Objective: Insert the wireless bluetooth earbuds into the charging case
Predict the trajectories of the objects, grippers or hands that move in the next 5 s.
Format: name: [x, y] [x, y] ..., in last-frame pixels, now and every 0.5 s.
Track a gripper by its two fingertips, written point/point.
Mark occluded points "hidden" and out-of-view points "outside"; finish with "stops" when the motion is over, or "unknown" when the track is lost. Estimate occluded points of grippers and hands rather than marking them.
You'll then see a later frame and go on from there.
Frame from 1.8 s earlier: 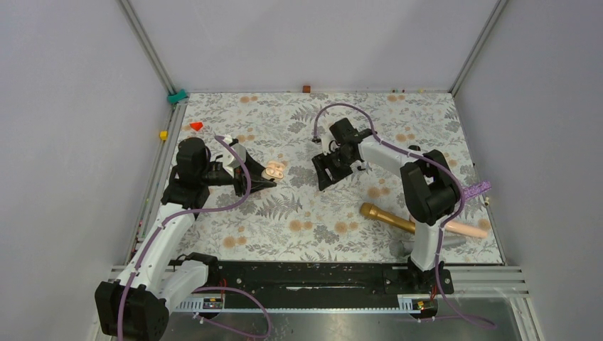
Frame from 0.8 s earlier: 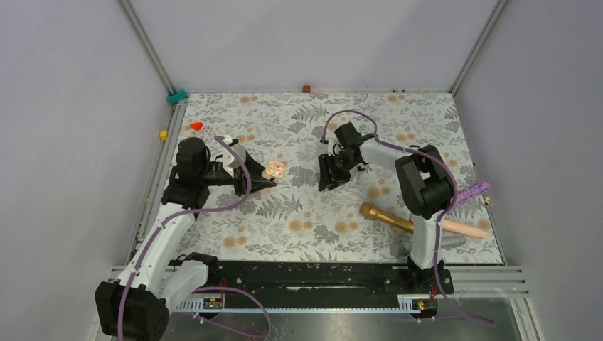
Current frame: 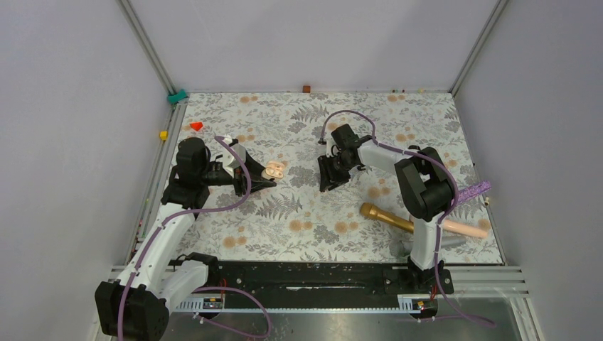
pink earbud charging case: [273, 170] [273, 171] [273, 171] [273, 171] [275, 171] [282, 170] [286, 170] [289, 172] [289, 174] [287, 174] hidden
robot's left gripper: [276, 175]/[276, 182] [276, 176]/[276, 182] [276, 176]/[276, 183] [276, 176]/[276, 183] [276, 176]/[276, 183] [281, 174]/[282, 181] [289, 176]/[290, 181] [291, 177]/[292, 183] stops
robot's right gripper: [321, 191]/[328, 189] [321, 192]/[327, 190] [322, 193]/[328, 191] [323, 193]/[328, 192] [326, 190]/[330, 189] [333, 165]/[337, 163] [326, 166]/[329, 161] [315, 173]/[318, 168] [308, 177]/[310, 171] stops

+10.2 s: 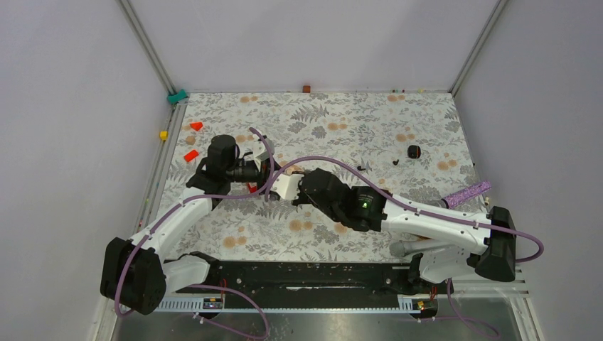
pink earbud charging case: [289, 171] [290, 172] [290, 172] [290, 172] [290, 172] [289, 176] [288, 179] [288, 181] stops
robot's right gripper: [304, 176]/[305, 172] [306, 173]/[307, 169] [305, 174]/[306, 170] [304, 176]/[305, 172] [303, 180]/[305, 173] [302, 184]/[307, 168] [319, 169]/[330, 147] [314, 187]/[321, 166] [306, 190]/[314, 169] stops

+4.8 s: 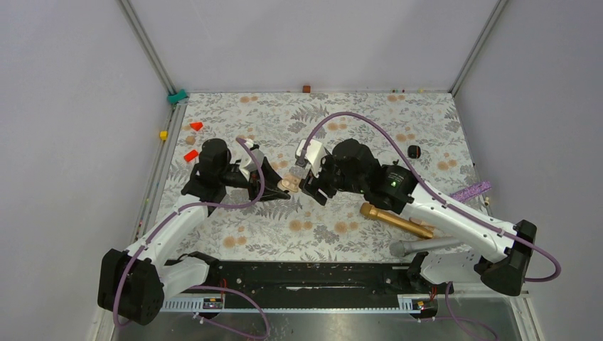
robot's left gripper: [292, 189]/[291, 195] [292, 190]/[291, 196] [292, 190]/[291, 196] [292, 190]/[291, 196] [292, 192]/[291, 199] [292, 194]/[291, 200] [292, 194]/[291, 200] [292, 194]/[291, 200] [292, 200]/[290, 206] stops

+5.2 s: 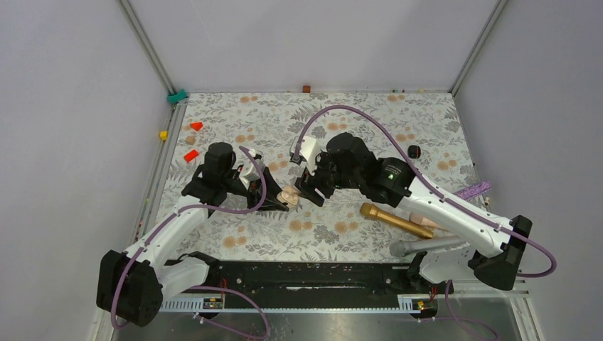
pink earbud charging case: [288, 196] [287, 197] [288, 197] [288, 197] [288, 197] [288, 198] [288, 186] [288, 161] [292, 145] [283, 139] [280, 145]
robot's left gripper: [292, 202]/[290, 208] [292, 202]/[290, 208] [292, 202]/[290, 208] [292, 202]/[290, 208] [292, 202]/[290, 208] [291, 203]/[289, 209] [292, 195]/[291, 201] [289, 166]/[291, 171] [289, 150]/[292, 154] [284, 143]/[287, 144] [281, 152]/[285, 151]
robot's right gripper: [299, 194]/[307, 173] [298, 194]/[306, 174] [298, 194]/[306, 174] [307, 182]/[317, 160] [300, 187]/[311, 166] [299, 203]/[307, 176] [318, 162]/[340, 139] [329, 154]/[354, 134] [341, 144]/[369, 127] stops

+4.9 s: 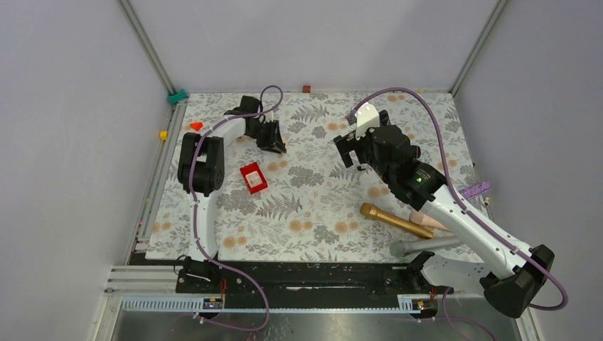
robot's left gripper: [281, 151]/[285, 150] [280, 152]/[287, 150] [272, 151]/[291, 145] [263, 139]/[283, 137] [256, 138]/[273, 151] [253, 156]/[269, 172] stops
robot's right gripper: [343, 143]/[370, 128] [343, 144]/[370, 128] [350, 139]/[378, 124] [385, 117]/[415, 107] [414, 133]/[439, 135] [406, 135]/[430, 137] [407, 143]/[425, 145] [406, 149]/[426, 151] [405, 151]/[420, 153] [390, 154]/[406, 156] [389, 143]/[412, 146]

